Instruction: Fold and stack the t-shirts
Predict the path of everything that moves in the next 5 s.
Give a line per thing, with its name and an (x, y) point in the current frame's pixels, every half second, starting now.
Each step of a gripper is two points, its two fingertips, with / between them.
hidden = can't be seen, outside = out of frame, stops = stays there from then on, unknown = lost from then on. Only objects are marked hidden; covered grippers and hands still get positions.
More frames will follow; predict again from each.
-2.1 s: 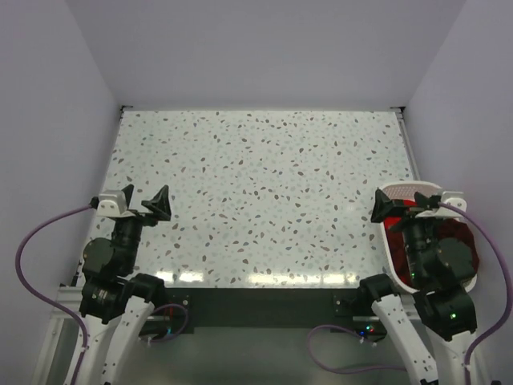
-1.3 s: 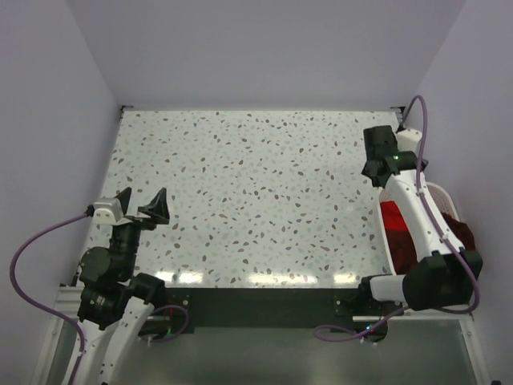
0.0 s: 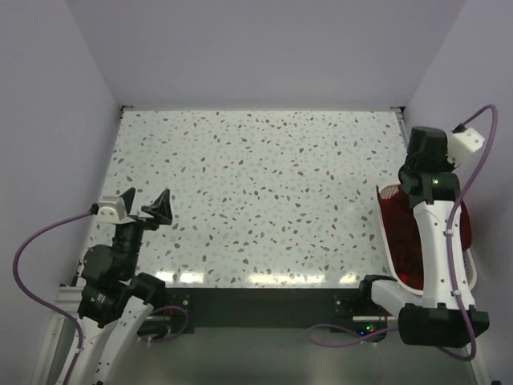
dark red t-shirt: (422, 231) (340, 182) (210, 146) (220, 208) (220, 210) (220, 210) (219, 210) (219, 208) (232, 203) (243, 201) (243, 201)
robot's left gripper: (135, 187)/(167, 188) (142, 186)/(173, 187) (139, 188)/(171, 187) (148, 193)/(177, 188) (137, 211)/(163, 198) (138, 223)/(158, 210) (147, 213)/(152, 209) (170, 175)/(170, 175) (297, 117)/(297, 117) (269, 123)/(293, 123) (202, 196)/(215, 193)
robot's right gripper: (431, 170)/(431, 170) (309, 60)/(309, 60) (256, 112)/(259, 110) (279, 209)/(297, 198) (244, 230)/(258, 215) (253, 234)/(267, 219) (258, 235)/(272, 220) (267, 227)/(283, 213) (292, 220)/(313, 207) (281, 229)/(302, 217) (263, 240)/(279, 230)

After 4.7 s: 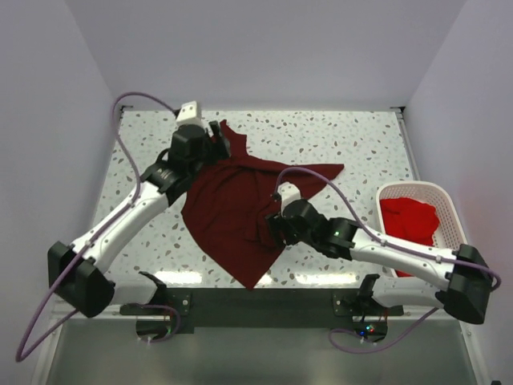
dark red t-shirt: (243, 201) (243, 201) (241, 200) (237, 199) (236, 200) (236, 200) (238, 200) (243, 203) (242, 201) (239, 186) (236, 173)
robot's left gripper: (208, 148)/(229, 144) (204, 208)/(214, 206) (194, 204)/(201, 201) (186, 206)/(195, 202) (184, 207)/(194, 204) (184, 207)/(194, 204) (180, 206)/(191, 202) (171, 198)/(188, 192) (176, 213)/(189, 209) (173, 179)/(186, 175) (159, 172)/(179, 166)
robot's right gripper: (271, 234)/(289, 223) (262, 236)/(274, 230) (338, 187)/(351, 191) (306, 195)/(322, 194) (280, 181)/(294, 176) (304, 178)/(304, 178) (356, 201)/(358, 202) (324, 206)/(340, 207) (292, 204)/(305, 204) (287, 180)/(303, 181) (294, 177)/(316, 178)

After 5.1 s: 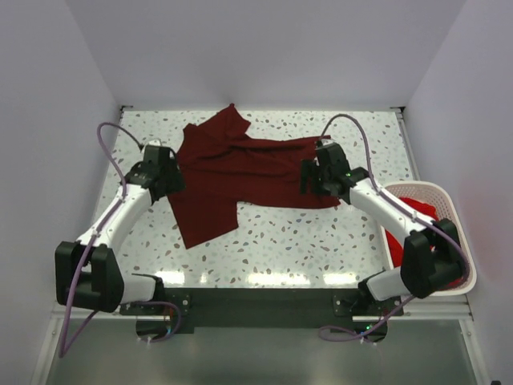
dark red t-shirt: (236, 173) (236, 173) (236, 173) (236, 173) (236, 173) (236, 173) (237, 173) (245, 126) (235, 115) (242, 180) (248, 229)
robot's left gripper: (158, 193)/(179, 186) (174, 232)/(188, 227) (185, 231)/(188, 230) (182, 224)/(182, 224) (183, 223)/(183, 223) (185, 221)/(185, 221) (183, 220)/(183, 220) (141, 102)/(141, 102) (2, 82)/(2, 82) (73, 59)/(73, 59) (178, 142)/(178, 142)
robot's right gripper: (301, 188)/(324, 189) (311, 203)/(334, 203) (313, 208)/(336, 208) (327, 205)/(346, 208) (331, 195)/(343, 197) (329, 197)/(341, 201) (337, 204)/(337, 204) (349, 106)/(349, 106) (437, 93)/(437, 93) (405, 102)/(405, 102) (334, 163)/(334, 163)

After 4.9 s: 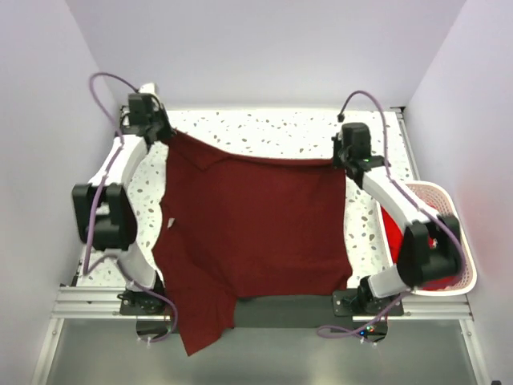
dark red t-shirt: (247, 231) (254, 218) (256, 209) (258, 218) (258, 222) stops
robot's left gripper: (172, 130)/(172, 130) (188, 130)/(188, 130) (183, 135)/(183, 135) (184, 162)/(184, 162) (188, 184)/(188, 184) (191, 193)/(191, 193) (193, 192)/(193, 192) (194, 163)/(194, 163) (195, 165)/(195, 165) (198, 165)/(198, 165) (196, 173)/(196, 173)
robot's right gripper: (339, 156)/(339, 156) (335, 145)/(335, 145) (340, 147)/(340, 147) (350, 153)/(350, 153) (352, 167)/(352, 167) (346, 174)/(356, 175) (311, 166)/(327, 166) (240, 199)/(250, 192) (222, 195)/(231, 187) (226, 190)/(227, 189) (228, 187)/(228, 187)

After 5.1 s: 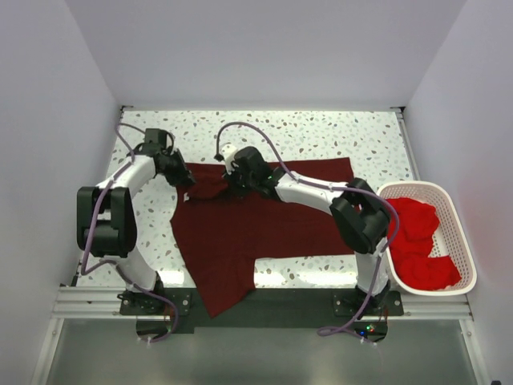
dark red t-shirt: (258, 222) (258, 222) (258, 223) (258, 224) (258, 224) (258, 223) (255, 221) (254, 220) (252, 219) (251, 217) (250, 212)
robot's left gripper: (195, 181)/(195, 181) (193, 202)/(193, 202) (192, 211)/(192, 211) (188, 215)/(195, 211) (183, 209)/(190, 205) (185, 175)/(187, 174) (177, 177)/(178, 176) (173, 173)/(176, 171) (167, 165)/(172, 161) (172, 168)/(172, 168) (171, 163)/(171, 162)
robot's right gripper: (230, 188)/(230, 188) (238, 205)/(238, 205) (239, 210)/(239, 210) (240, 218)/(241, 216) (249, 211)/(259, 200) (323, 159)/(338, 161) (338, 164)/(351, 170) (340, 161)/(350, 167) (325, 156)/(331, 159) (325, 157)/(330, 160) (327, 153)/(332, 157)

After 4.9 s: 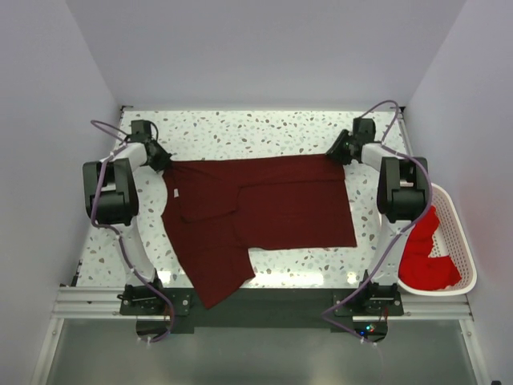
dark red t-shirt: (250, 214) (249, 200) (249, 197) (249, 197) (249, 197) (249, 197) (249, 197) (249, 197) (250, 197) (250, 196) (248, 192)
robot's left gripper: (170, 165)/(170, 165) (171, 146)/(175, 141) (147, 141)/(165, 127) (168, 215)/(185, 208) (169, 230)/(181, 225) (174, 230)/(181, 227) (177, 229)/(177, 229) (177, 228)/(177, 228) (175, 228)/(175, 228) (177, 228)/(177, 228) (174, 197)/(174, 197)
robot's right gripper: (327, 155)/(332, 158) (325, 141)/(333, 146) (331, 139)/(346, 145) (315, 194)/(333, 195) (318, 206)/(336, 207) (326, 208)/(345, 209) (337, 217)/(355, 220) (342, 225)/(355, 229) (347, 224)/(348, 225) (351, 222)/(351, 222) (350, 201)/(350, 201)

